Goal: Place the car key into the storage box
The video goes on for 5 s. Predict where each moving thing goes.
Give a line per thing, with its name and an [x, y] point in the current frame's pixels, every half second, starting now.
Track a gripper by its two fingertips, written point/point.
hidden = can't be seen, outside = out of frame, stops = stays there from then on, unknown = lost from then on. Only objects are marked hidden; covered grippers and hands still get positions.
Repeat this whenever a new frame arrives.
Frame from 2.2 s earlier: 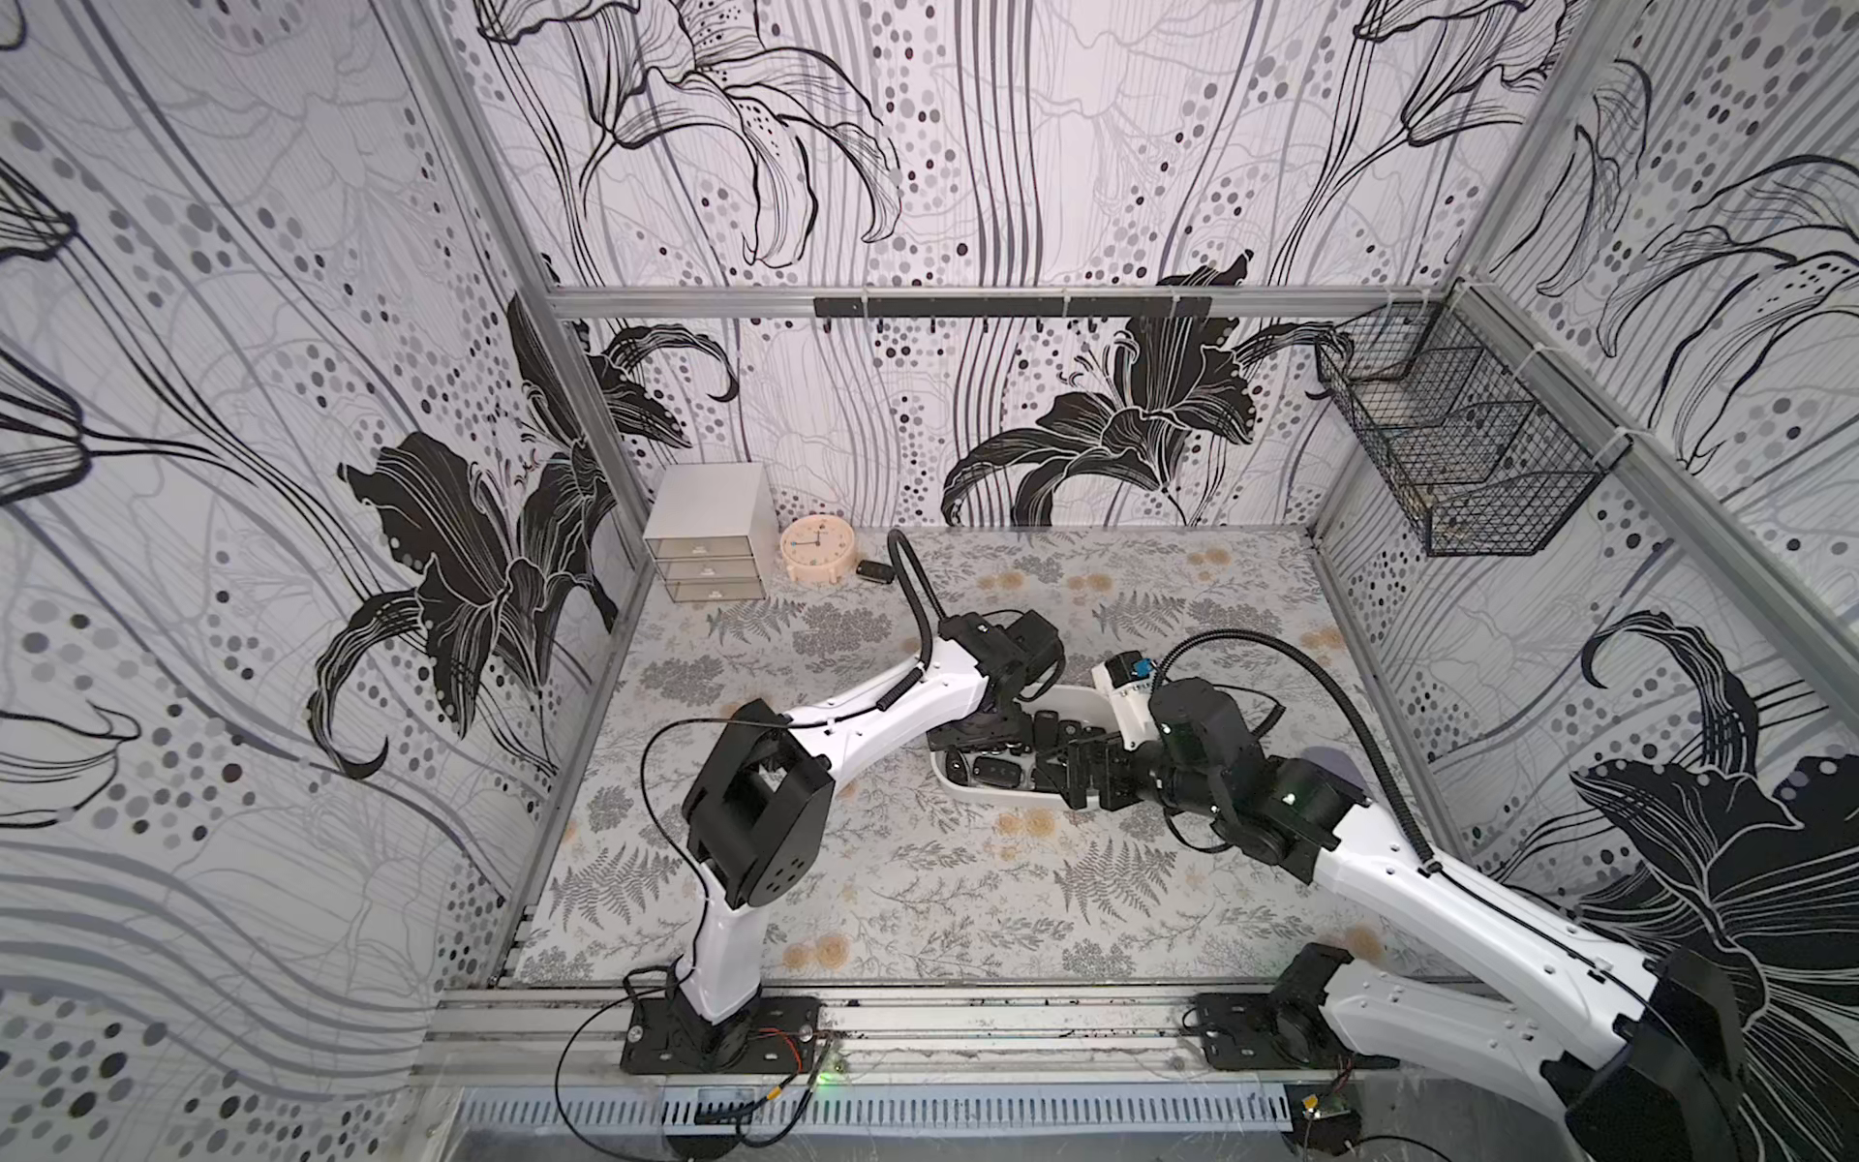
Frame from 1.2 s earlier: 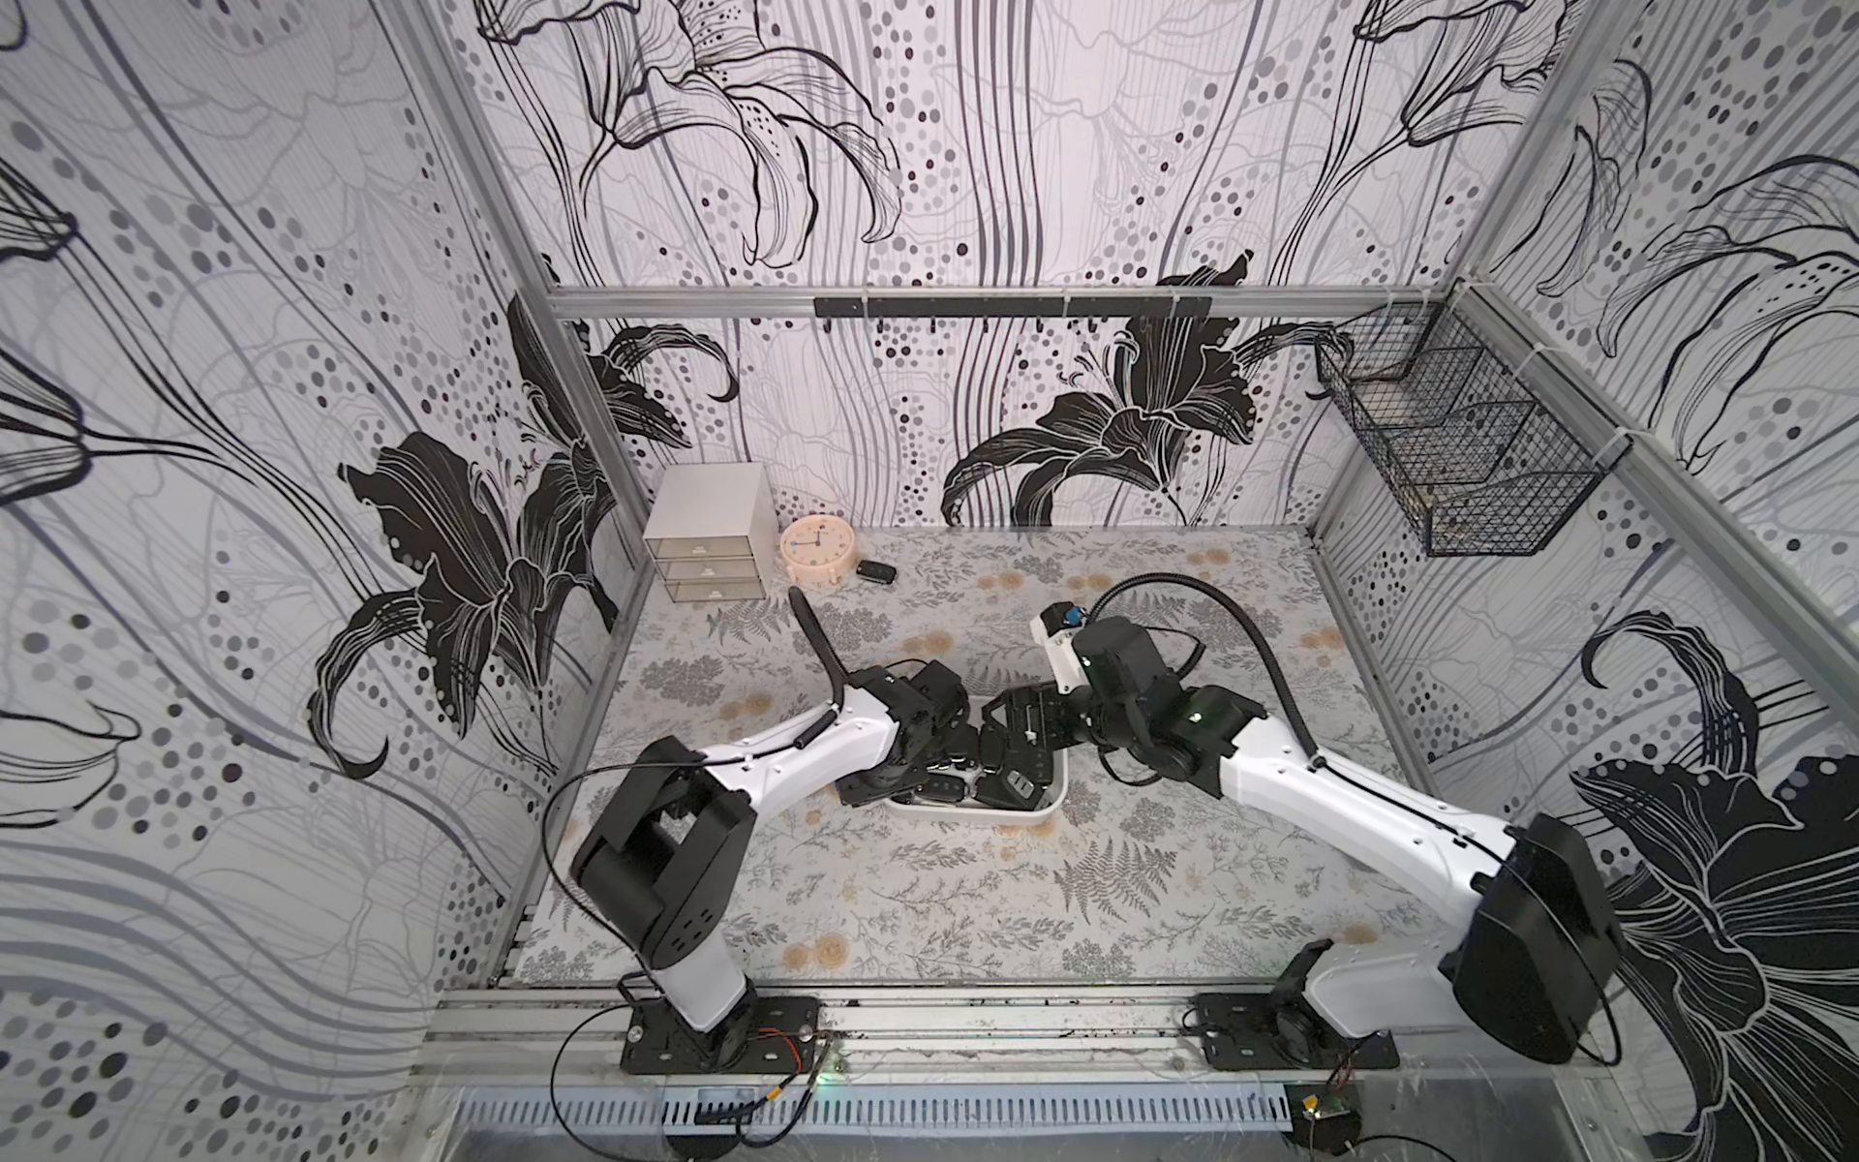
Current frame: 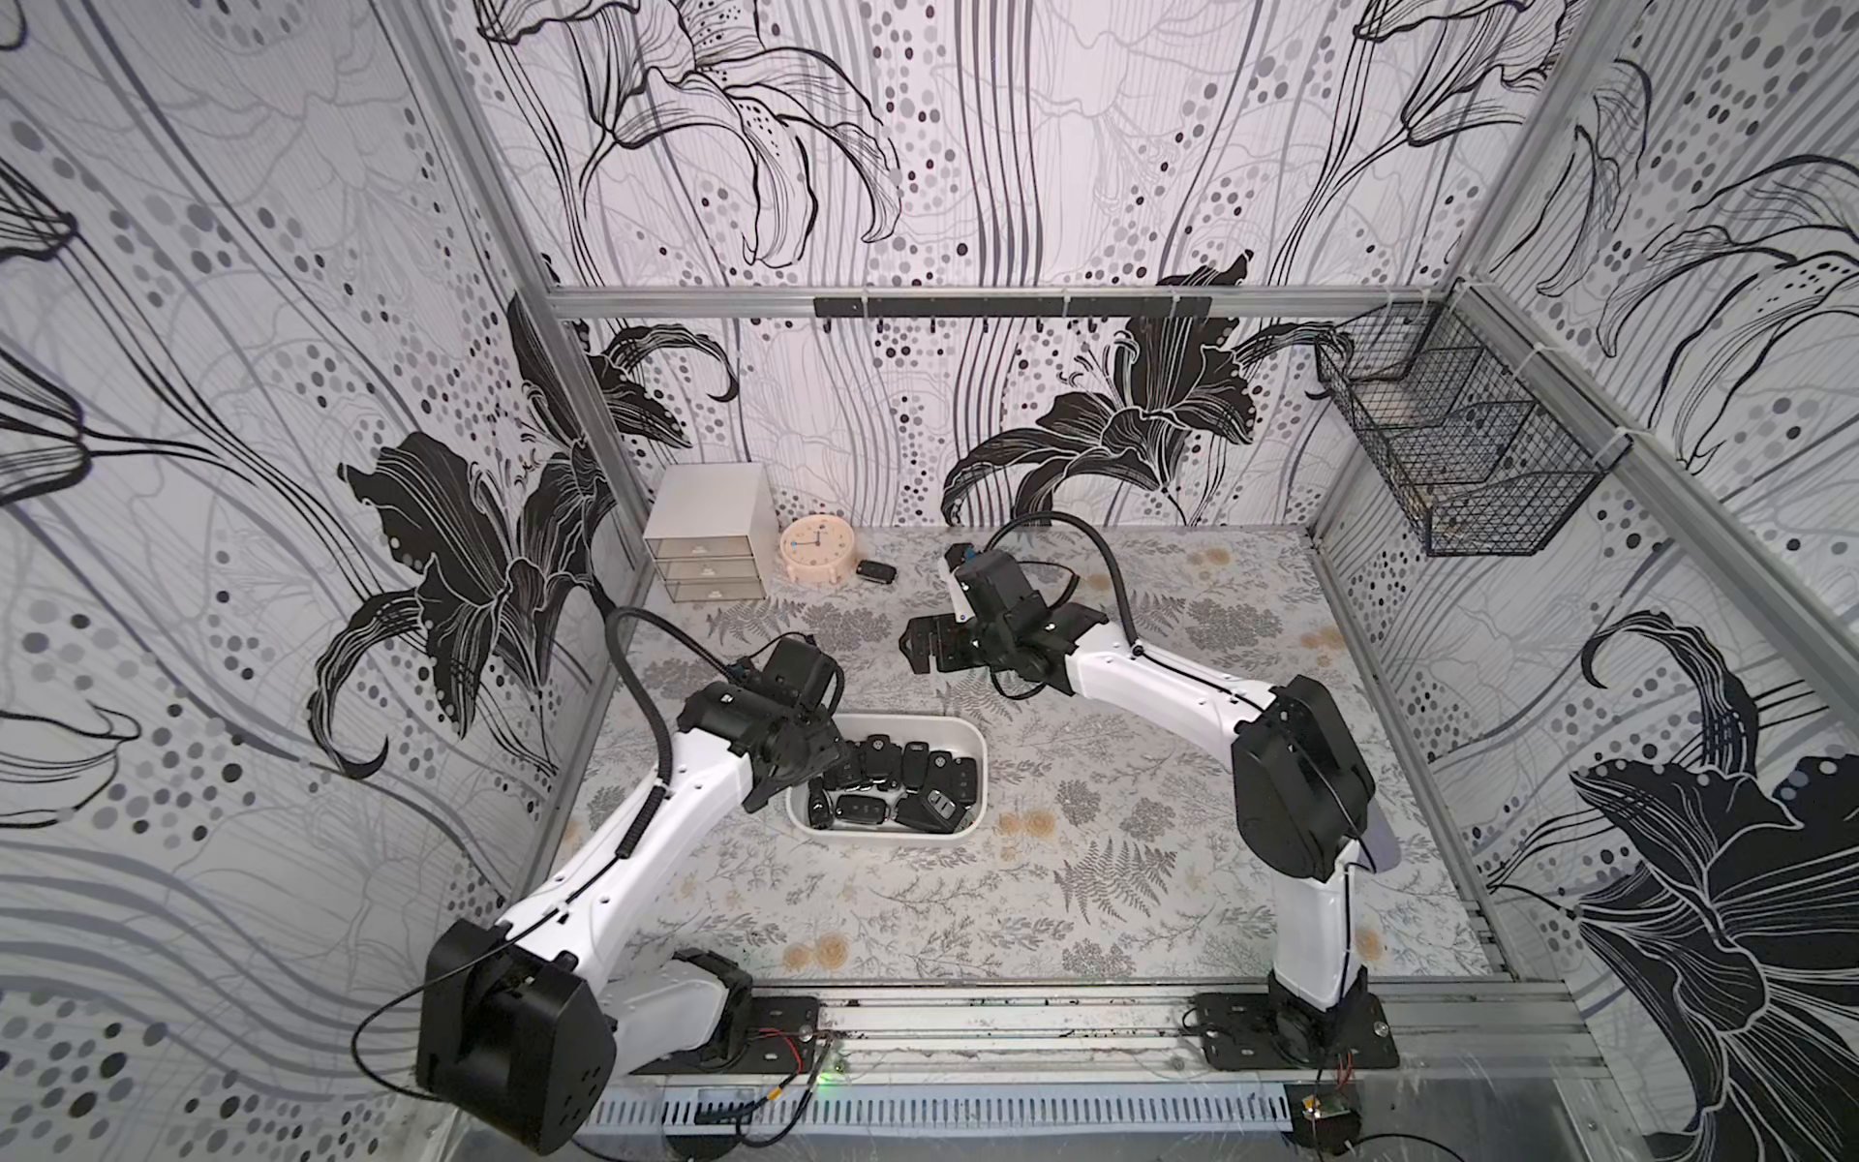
black car key: [874, 572] [874, 572] [874, 572] [874, 572] [874, 572] [874, 572] [874, 572] [874, 572] [884, 571] [895, 570] [918, 572]
robot's left gripper: [768, 780]/[828, 748] [768, 740]/[839, 700] [758, 741]/[827, 694] [754, 731]/[820, 684] [803, 624]/[860, 588] [856, 556]/[907, 531] [866, 550]/[907, 521] [855, 547]/[895, 516] [843, 551]/[884, 520] [870, 557]/[908, 529] [914, 565]/[952, 541]
robot's right gripper: [905, 641]/[966, 632] [889, 587]/[943, 585] [879, 558]/[924, 567] [886, 584]/[931, 596] [924, 574]/[972, 587] [963, 596]/[1017, 607] [987, 619]/[1046, 631] [995, 627]/[1056, 639] stops

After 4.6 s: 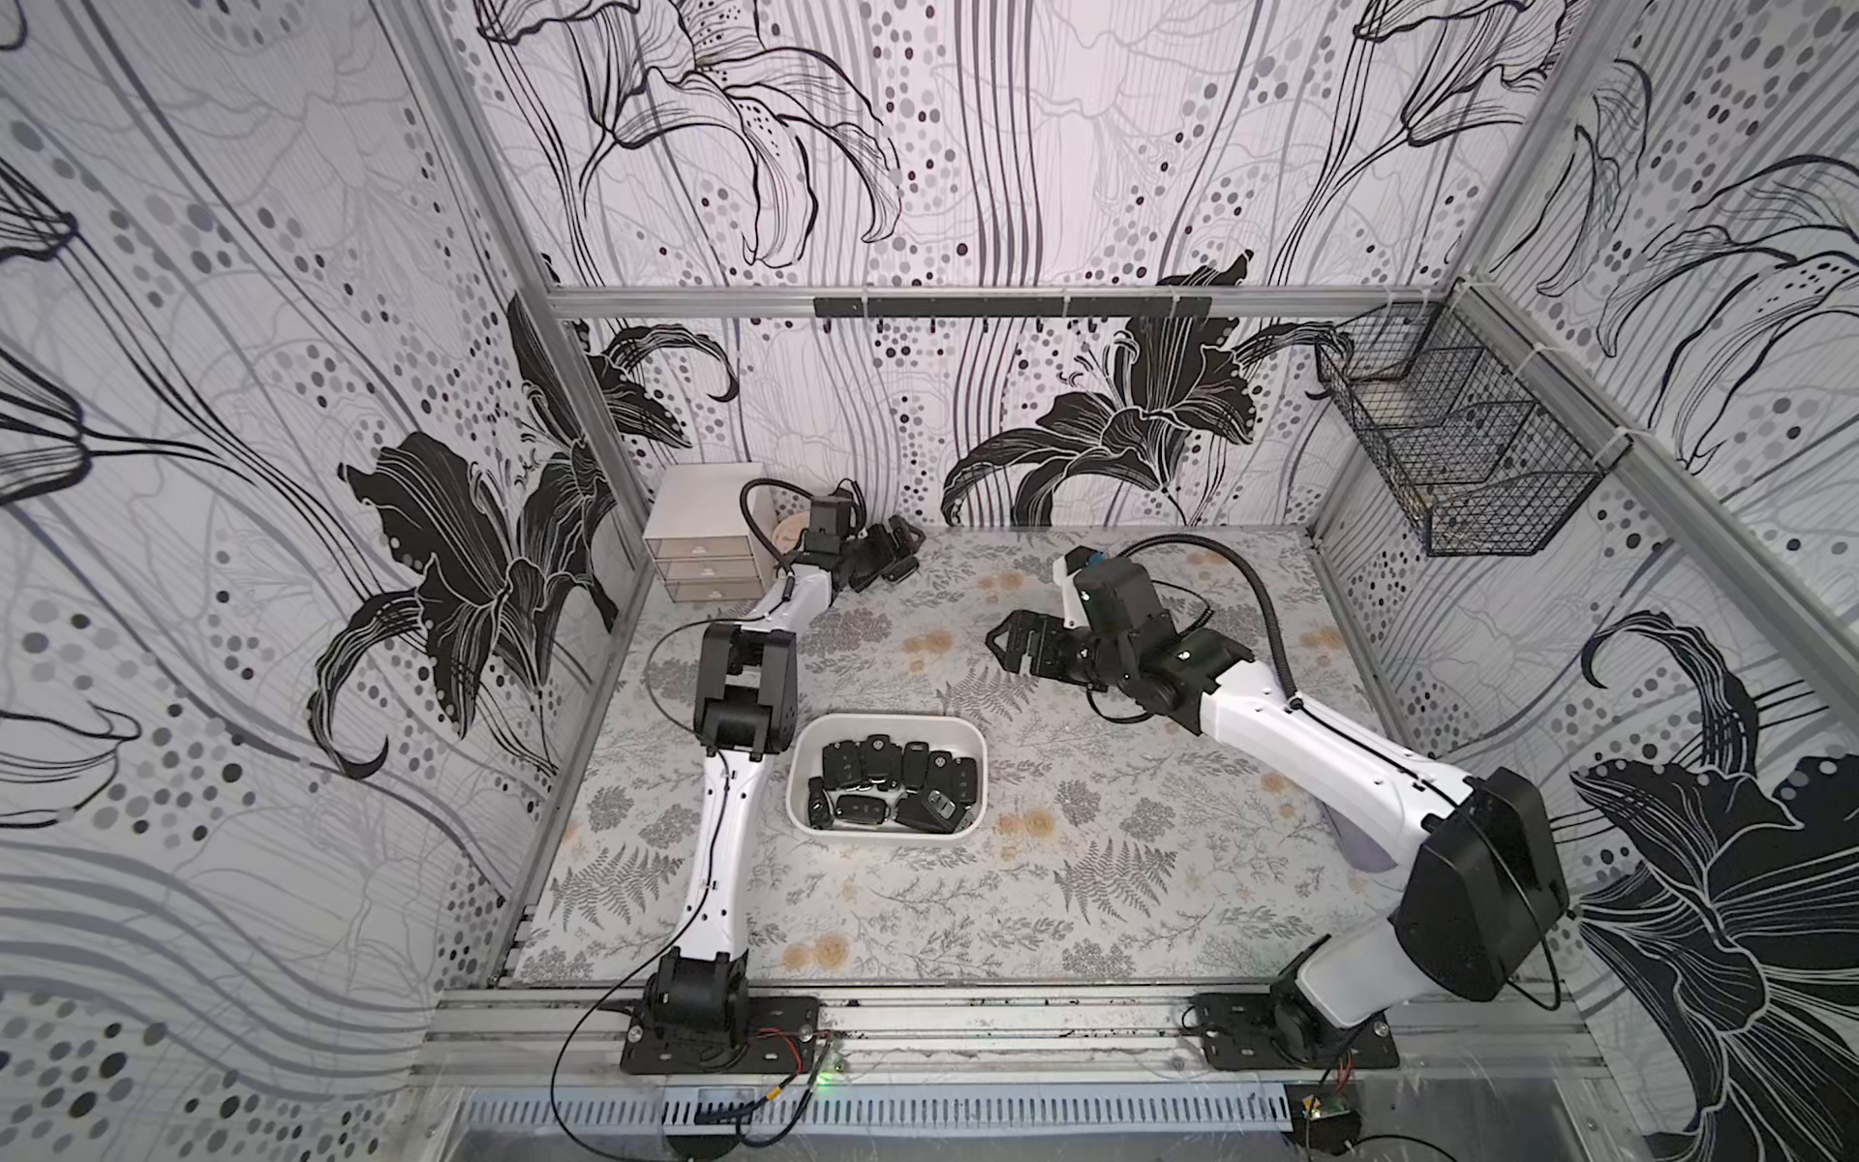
black car key: [898, 569] [923, 572] [949, 576] [970, 578] hidden hidden hidden [1053, 666] [1049, 668] hidden hidden
robot's left gripper: [877, 558]/[914, 531] [916, 563]/[953, 538] [920, 549]/[951, 516] [971, 563]/[1001, 534] [1035, 628]/[1068, 602] [956, 607]/[991, 571] [871, 625]/[922, 592] [799, 693]/[860, 657] [793, 707]/[857, 672] stops
robot's right gripper: [990, 639]/[1050, 652] [989, 639]/[1049, 652] [1000, 646]/[1061, 659] [1005, 651]/[1066, 664] [1028, 655]/[1093, 669] [1051, 677]/[1115, 698] [1039, 654]/[1087, 670] [1048, 654]/[1084, 666] [1046, 654]/[1069, 661] [1021, 675]/[1044, 680] [941, 710]/[966, 713]

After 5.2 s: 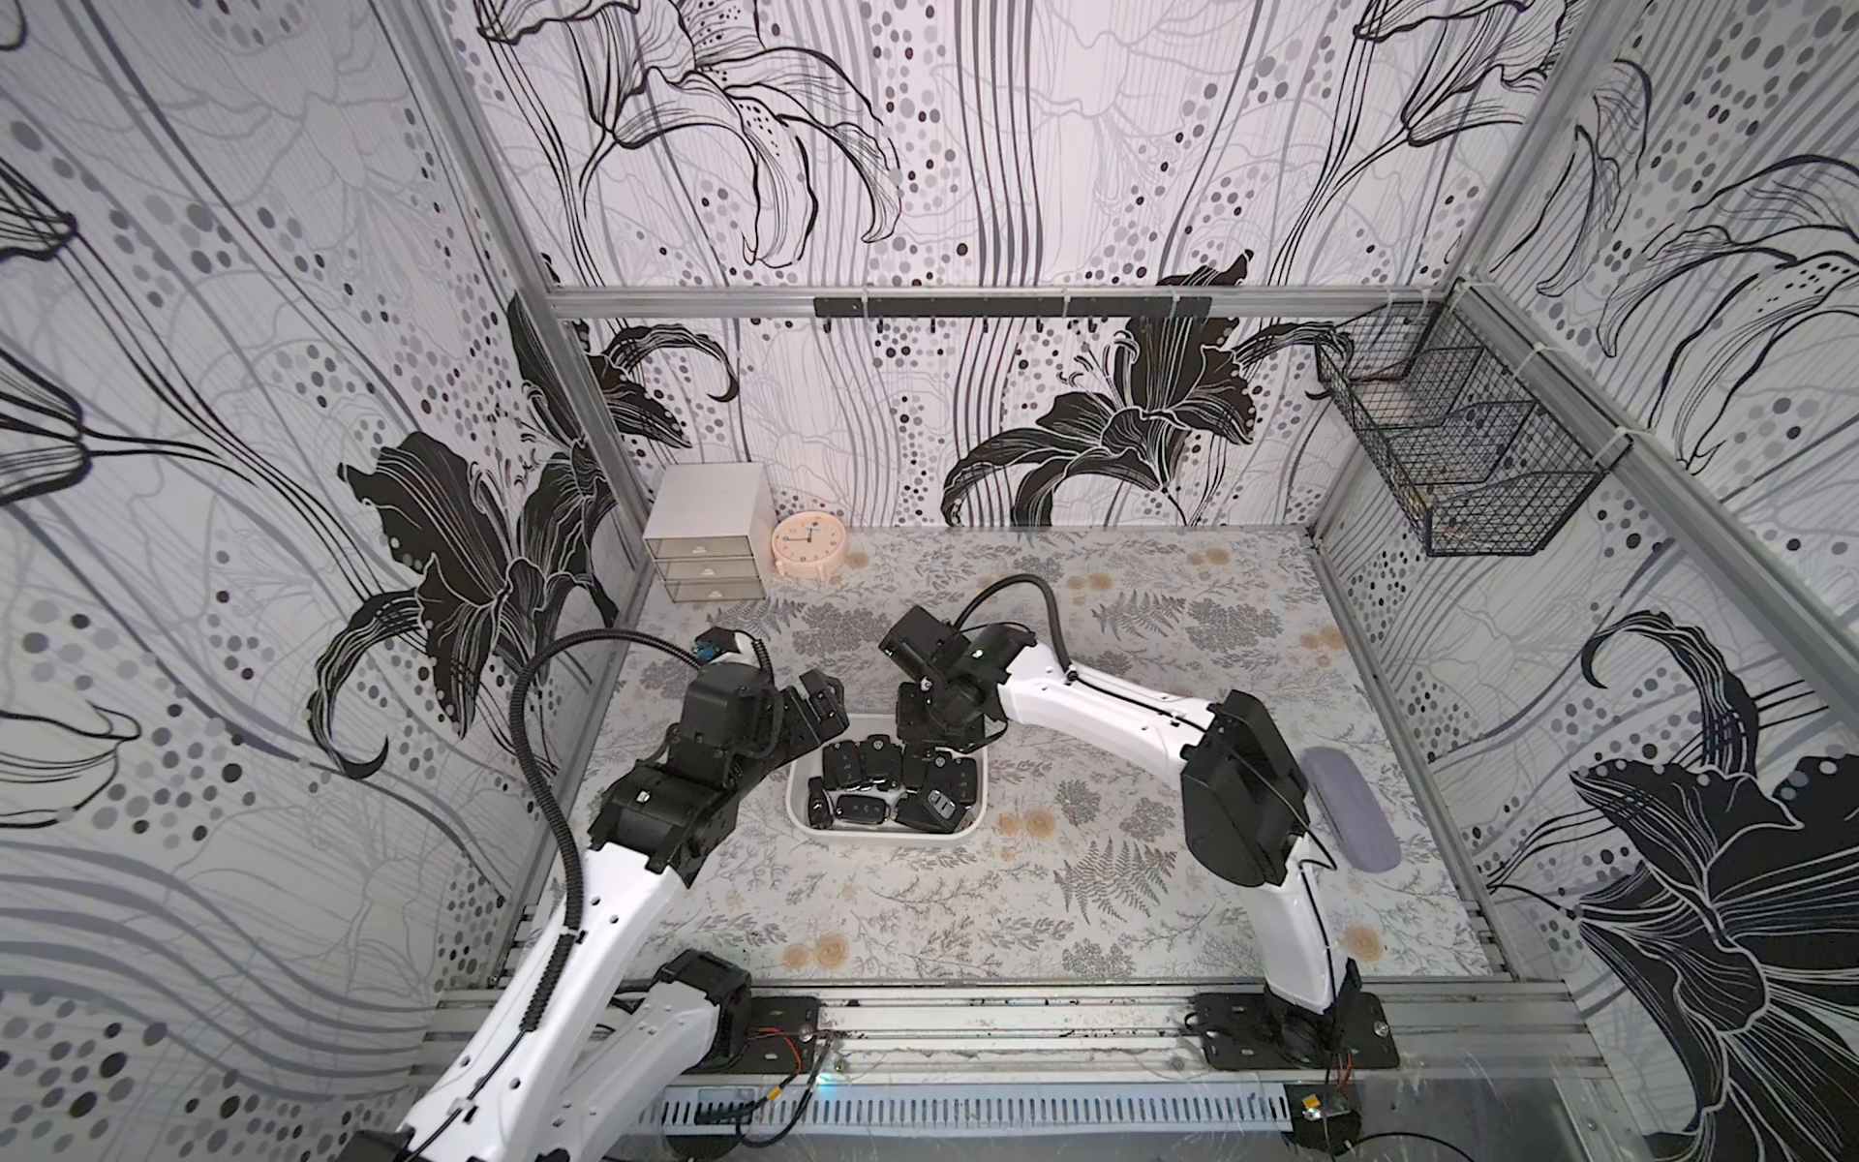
robot's right gripper: [910, 730]/[935, 732] [893, 747]/[918, 749] [886, 746]/[925, 747] [911, 776]/[952, 759] [913, 805]/[949, 782] [919, 803]/[941, 787] [922, 774]/[945, 764] [927, 747]/[952, 747] [923, 738]/[962, 745] [922, 725]/[984, 733] [987, 676]/[1063, 673]

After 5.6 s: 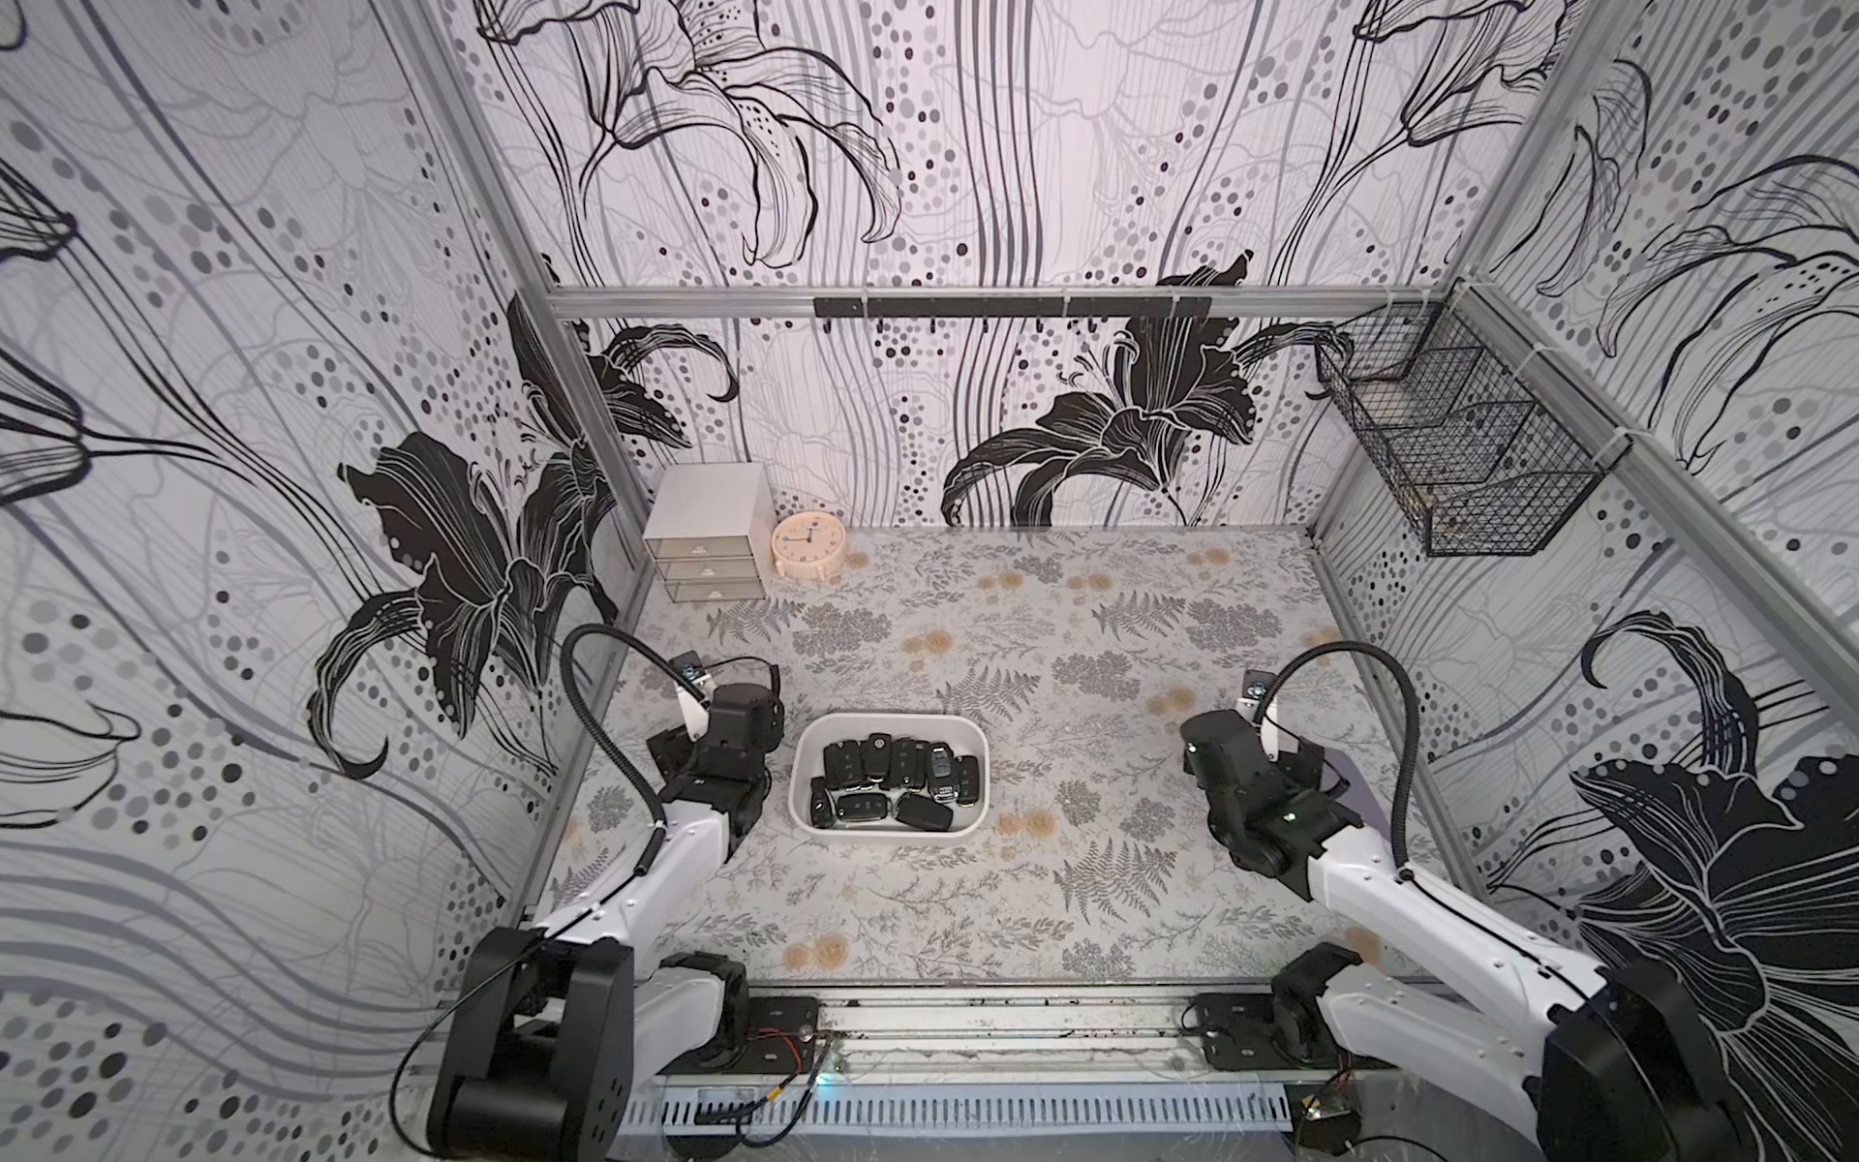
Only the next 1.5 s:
robot's left gripper: [675, 731]/[746, 699] [685, 695]/[756, 672] stops
robot's right gripper: [1213, 728]/[1296, 743] [1228, 732]/[1307, 745] [1196, 691]/[1269, 696] [1189, 692]/[1260, 694]

